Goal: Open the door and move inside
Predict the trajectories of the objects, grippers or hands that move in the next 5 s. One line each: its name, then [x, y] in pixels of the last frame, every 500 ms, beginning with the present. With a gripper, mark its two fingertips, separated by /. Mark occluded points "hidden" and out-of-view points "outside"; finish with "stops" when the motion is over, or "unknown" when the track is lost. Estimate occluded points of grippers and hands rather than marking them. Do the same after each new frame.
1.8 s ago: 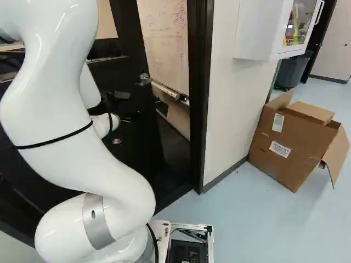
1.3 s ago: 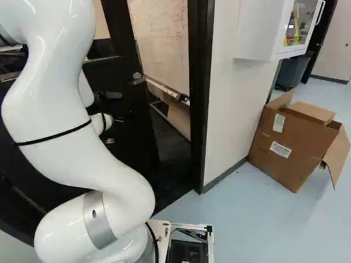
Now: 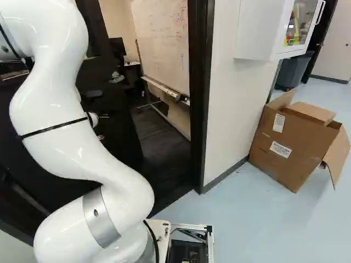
dark door with metal handle: [65, 107] [62, 107] [58, 108] [54, 109] [51, 110] [48, 112] [45, 114] [41, 117] [38, 121] [36, 124] [36, 125]
black robot gripper: [113, 109]/[116, 113] [107, 108]/[110, 112] [101, 108]/[104, 112] [95, 107]/[98, 111] [90, 107]/[93, 111] [86, 107]/[89, 111] [81, 107]/[84, 111] [76, 107]/[79, 111] [72, 107]/[75, 111] stops

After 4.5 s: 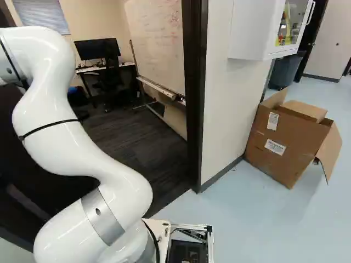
black robot gripper: [69, 107]/[72, 111] [70, 106]/[73, 110] [72, 106]/[74, 110] [76, 105]/[78, 109] [84, 104]/[87, 108] [92, 102]/[95, 106] [106, 102]/[108, 106] [128, 102]/[131, 106] [150, 106]/[153, 110] [165, 114]/[168, 118] [173, 121]/[176, 125]

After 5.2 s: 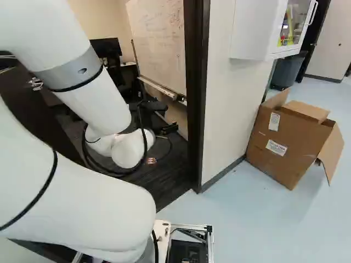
dark door with metal handle: [36, 127] [36, 127] [38, 126] [49, 123] [57, 121] [62, 121] [66, 121] [69, 123] [71, 126] [70, 129] [68, 131]

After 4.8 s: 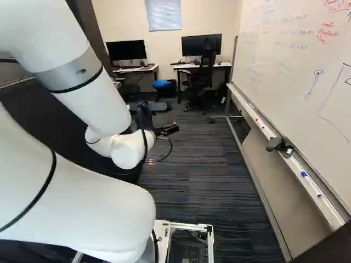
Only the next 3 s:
dark door with metal handle: [69, 130] [66, 131] [63, 134] [56, 140] [46, 156] [38, 195] [29, 233]

